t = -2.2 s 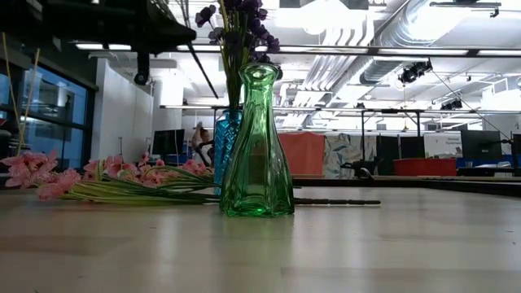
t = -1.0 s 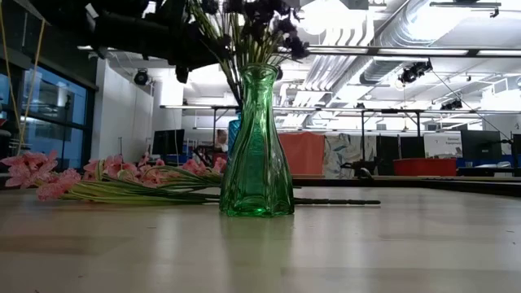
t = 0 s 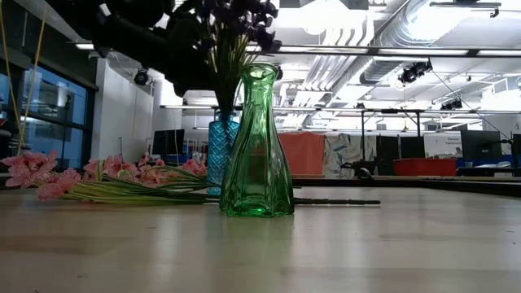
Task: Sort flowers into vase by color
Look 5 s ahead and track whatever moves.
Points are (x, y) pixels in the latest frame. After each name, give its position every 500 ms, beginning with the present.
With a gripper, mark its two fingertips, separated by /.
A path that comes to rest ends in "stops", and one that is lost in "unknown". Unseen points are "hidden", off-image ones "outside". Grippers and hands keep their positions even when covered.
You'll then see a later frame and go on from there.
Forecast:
blue glass vase: (225, 155) (225, 155) (221, 155) (201, 149) (207, 152) (204, 152) (202, 152) stops
purple flower bunch: (236, 59) (235, 59) (232, 58) (230, 54) (227, 54) (223, 53) (219, 53) (216, 53) (215, 53) stops
purple flower bunch: (228, 49) (230, 54) (228, 54) (225, 49) (221, 50) (218, 49) (214, 49) (211, 49) stops
robot's left gripper: (227, 88)/(227, 88) (230, 115)/(230, 115) (227, 117)/(228, 116) (218, 105)/(222, 97) (219, 104)/(223, 95) (220, 82)/(222, 72) (212, 74)/(213, 72) (222, 86)/(223, 86) (222, 89)/(222, 86) (212, 90)/(216, 82) (205, 72)/(208, 62)

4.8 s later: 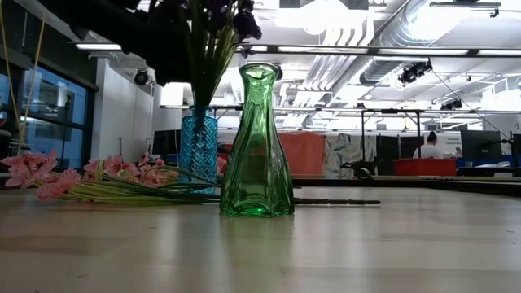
long-stemmed pink flower bunch: (147, 184) (147, 184) (147, 184) (147, 184) (147, 184) (147, 184) (192, 185) (239, 167) (293, 183) stops
robot's left gripper: (210, 81)/(214, 71) (191, 64)/(193, 52) (176, 39)/(177, 25) outside outside outside outside outside outside outside outside
robot's right gripper: outside outside outside outside (360, 85)/(355, 117) (340, 201)/(322, 194) (364, 217)/(363, 217) (413, 109)/(413, 109) (391, 10)/(391, 10) (397, 98)/(389, 102) (388, 208)/(358, 197)

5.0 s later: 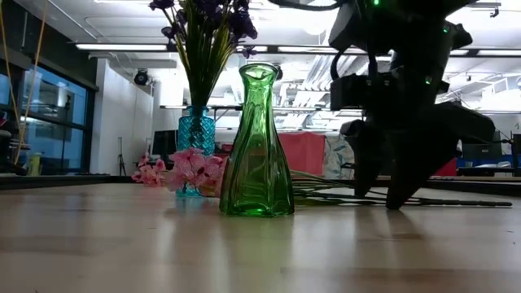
long-stemmed pink flower bunch: (293, 183) (329, 150) (358, 124) hidden hidden hidden hidden hidden hidden hidden hidden
robot's right gripper: (388, 208)/(358, 197) (394, 215)/(392, 215) (434, 95)/(434, 95) outside outside outside outside outside outside outside outside

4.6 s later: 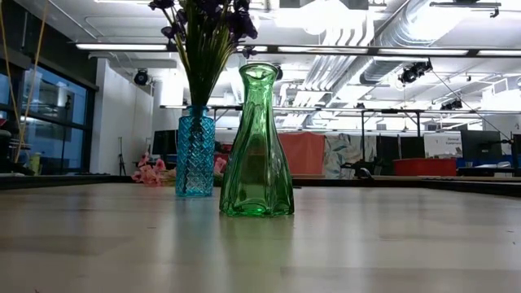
blue glass vase: (195, 151) (195, 151) (195, 151) (195, 151) (193, 151) (184, 151) (178, 151) stops
purple flower bunch: (207, 52) (207, 52) (207, 52) (207, 52) (204, 52) (189, 51) (181, 50) stops
purple flower bunch: (204, 49) (204, 49) (204, 49) (204, 49) (202, 49) (194, 48) (189, 48) stops
long-stemmed pink flower bunch: hidden hidden (263, 19) (260, 40) (258, 62) (262, 66) stops
robot's right gripper: outside outside outside outside outside outside (307, 2)/(318, 24) (288, 115)/(292, 133) (275, 159)/(286, 169) (242, 180)/(257, 177) (266, 195)/(267, 195)

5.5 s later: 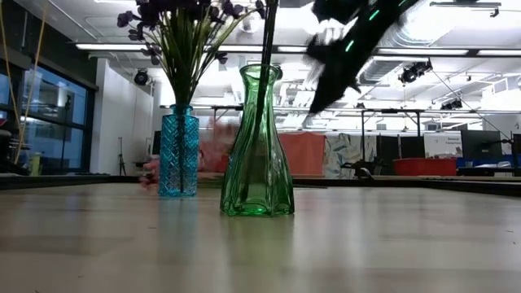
pink blossom bunch: (240, 143) hidden hidden hidden hidden hidden hidden hidden hidden hidden (260, 32)
small pink flower sprig: (231, 181) (242, 182) stops
robot's left gripper: outside outside outside outside outside outside outside outside outside outside (260, 18)/(260, 14)
robot's right gripper: (310, 120)/(310, 120) (326, 5)/(326, 5) outside outside outside outside outside outside outside stops

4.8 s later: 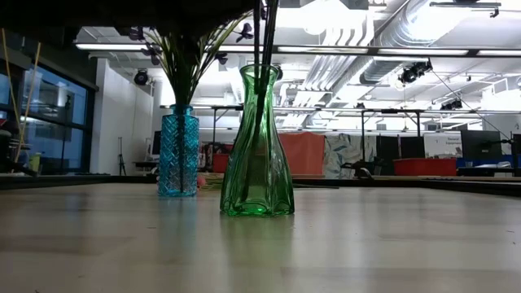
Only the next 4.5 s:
pink blossom bunch: (256, 20) (265, 49) stops
small pink flower sprig: (244, 182) (244, 182) (244, 182) (244, 182) (244, 182) (244, 182) (244, 182) (265, 135) (289, 49) hidden
robot's left gripper: outside (257, 44)/(257, 28) (211, 17)/outside outside outside outside outside outside outside outside
robot's right gripper: outside outside outside outside (306, 67)/(316, 93) (301, 160)/(309, 172) (293, 190)/(297, 188) (322, 180)/(323, 180) (335, 69)/(335, 69) outside

